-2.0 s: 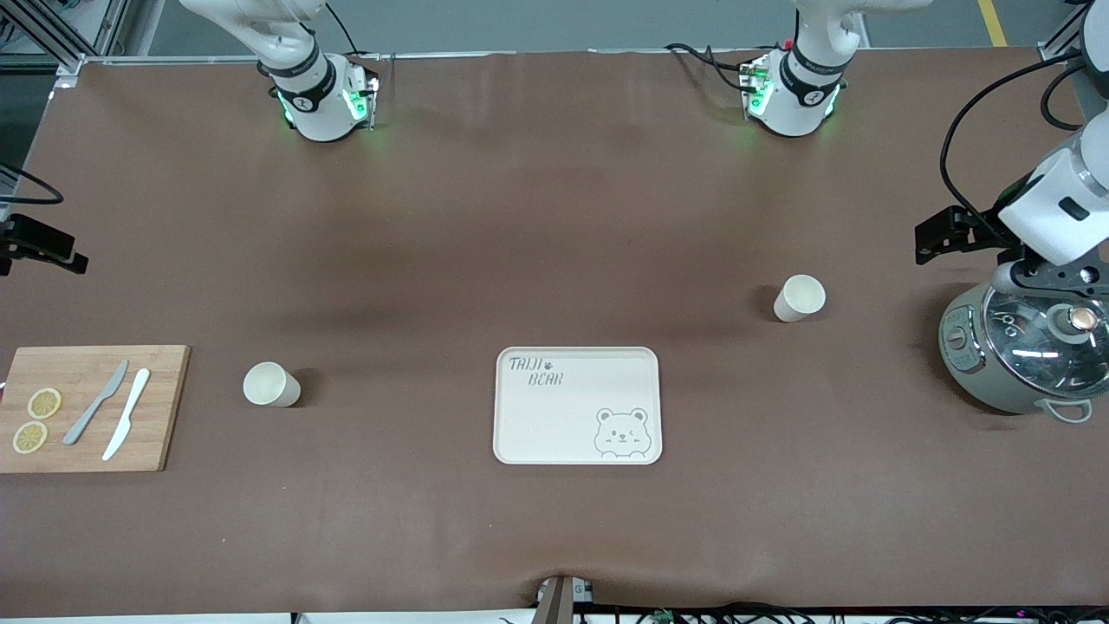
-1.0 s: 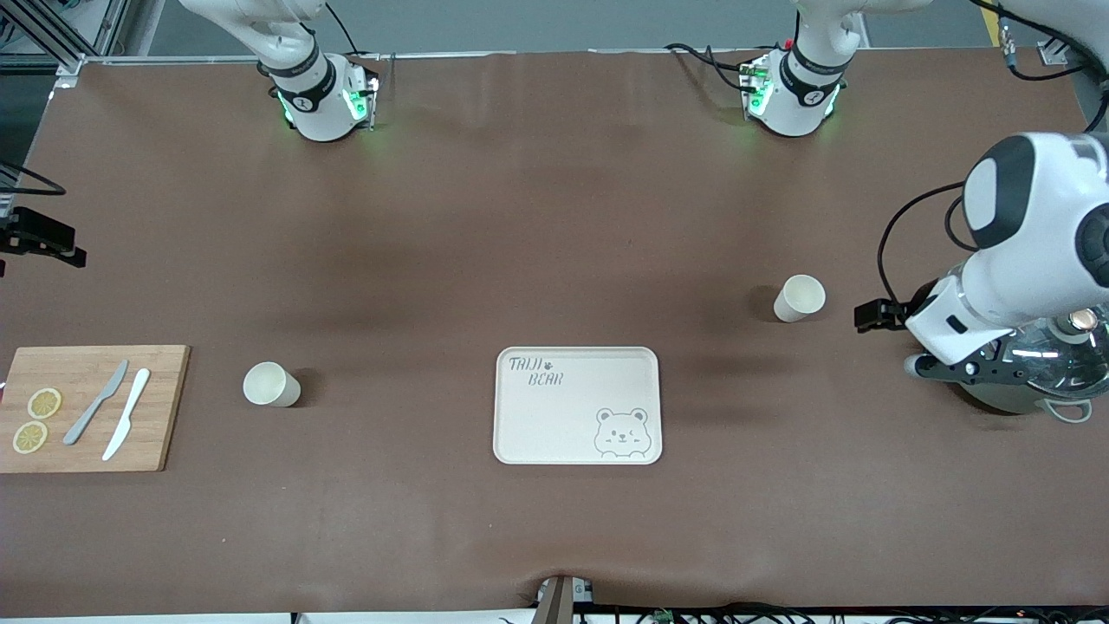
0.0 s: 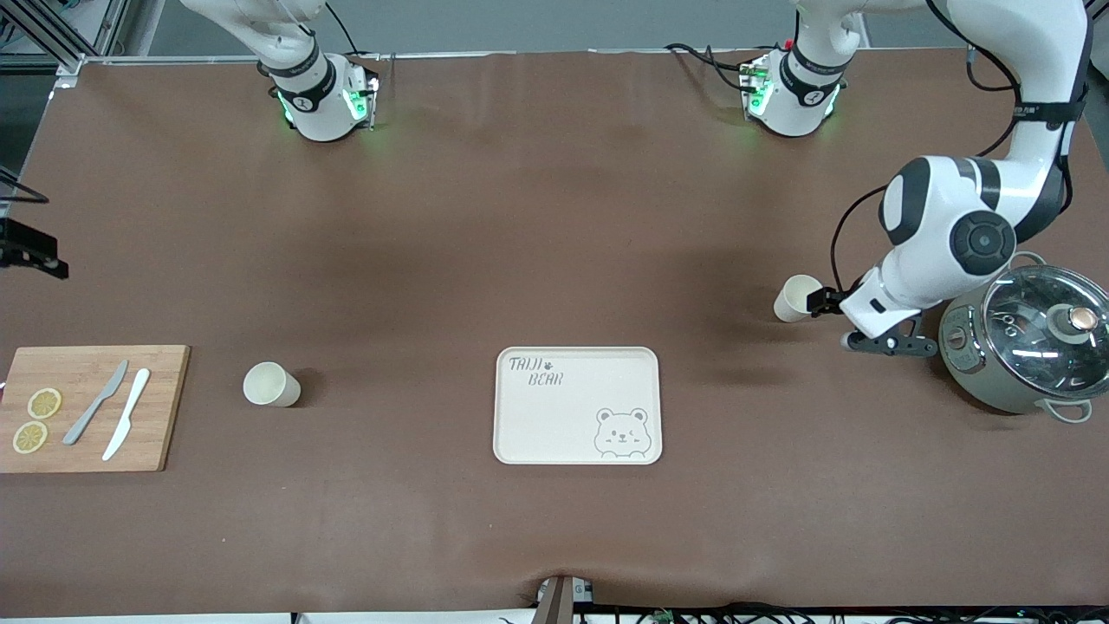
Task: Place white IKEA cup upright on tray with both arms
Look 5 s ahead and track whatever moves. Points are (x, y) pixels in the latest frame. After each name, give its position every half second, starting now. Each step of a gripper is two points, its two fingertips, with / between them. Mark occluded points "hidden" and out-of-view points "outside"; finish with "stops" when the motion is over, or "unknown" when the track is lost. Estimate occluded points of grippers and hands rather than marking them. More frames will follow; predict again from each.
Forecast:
white cup: (799, 298) (799, 298) (799, 298) (799, 298) (799, 298) (799, 298) (801, 304) (808, 317) (796, 342) (694, 391) (649, 409)
robot's left gripper: (815, 313)/(865, 318) (818, 297)/(868, 301) (808, 296)/(855, 299) (804, 300)/(851, 303) (801, 304)/(847, 308) (797, 307)/(843, 310) (805, 308)/(822, 309) (818, 322)/(820, 322) (836, 341)/(838, 341) (686, 391)/(688, 390) (658, 415)/(659, 414)
robot's right gripper: outside/(65, 272) (59, 346)/(123, 339) (125, 369)/(179, 364) (171, 369)/(221, 368) (194, 372)/(243, 371) (204, 381)/(252, 381) (212, 387)/(259, 387) (222, 391)/(268, 391) (230, 393)/(267, 392) (250, 394)/(253, 393) (255, 393)/(256, 393)

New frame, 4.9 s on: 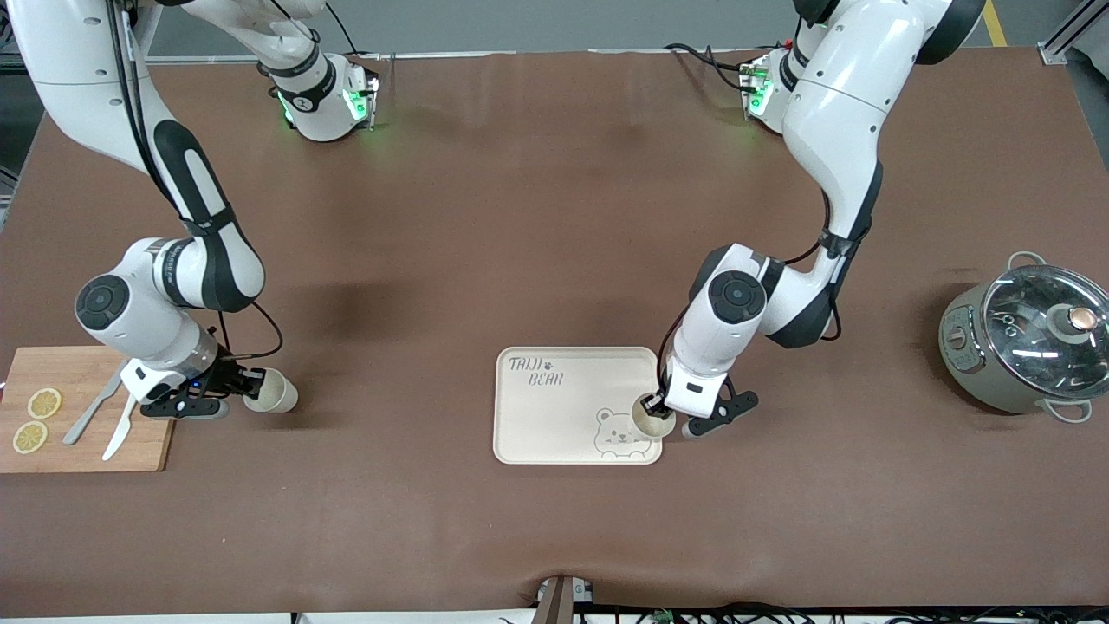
white cup: (270, 392) (301, 395) (386, 397) (476, 403) (522, 402) (533, 403) stops
white cup: (653, 414) (636, 396) (628, 384) stops
robot's left gripper: (661, 415)/(663, 414) (640, 398)/(642, 397) (642, 382)/(644, 381) (641, 386)/(656, 381) (638, 394)/(680, 375) (668, 388)/(714, 363) (780, 400)/(835, 379) (914, 404)/(975, 388) (925, 394)/(985, 380) (910, 361)/(975, 352) (929, 315)/(1002, 315)
robot's right gripper: (252, 395)/(254, 394) (251, 393)/(253, 393) (368, 386)/(370, 386) (467, 398)/(468, 398) (513, 394)/(514, 395) (517, 397)/(519, 398) (510, 398)/(522, 405) (448, 383)/(495, 405) (231, 254)/(297, 270) (23, 182)/(102, 193) (44, 264)/(117, 268)

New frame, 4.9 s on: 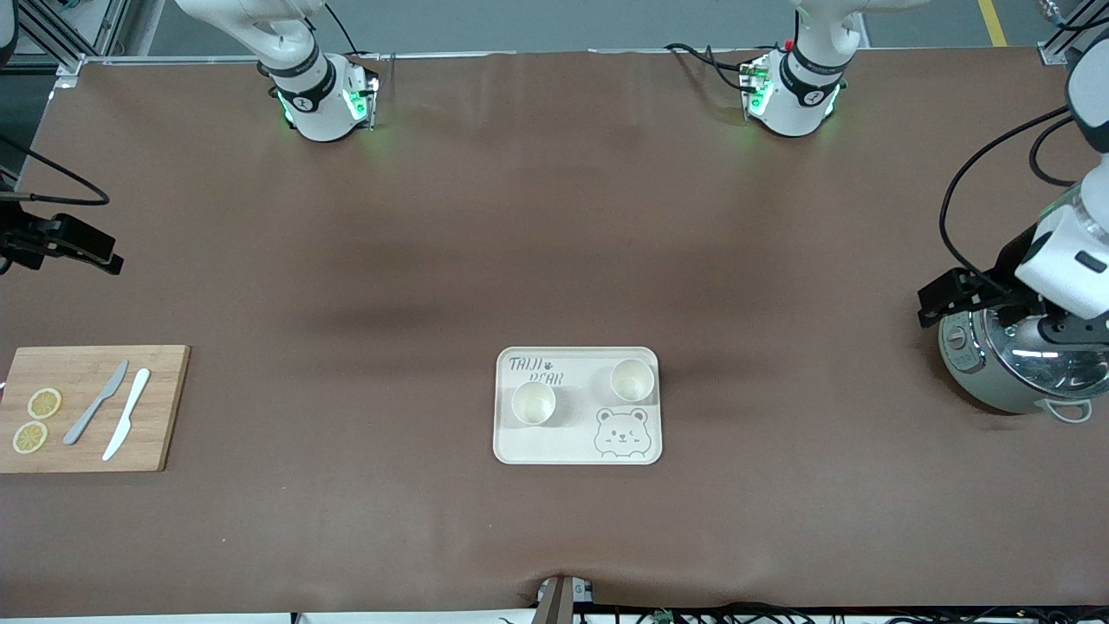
robot's left gripper: (925, 322)/(997, 321) (934, 258)/(1013, 261) (934, 256)/(1012, 258) (934, 248)/(1012, 250) (940, 247)/(1018, 248) (946, 247)/(1025, 250) (958, 247)/(1038, 253) (954, 259)/(1033, 265) (953, 269)/(1032, 275) (946, 277)/(1023, 283) (947, 282)/(1024, 288)
robot's right gripper: (45, 263)/(119, 267) (46, 263)/(119, 267) (50, 264)/(122, 267) (55, 264)/(127, 267) (61, 265)/(132, 268) (69, 271)/(139, 273) (76, 272)/(146, 274) stops

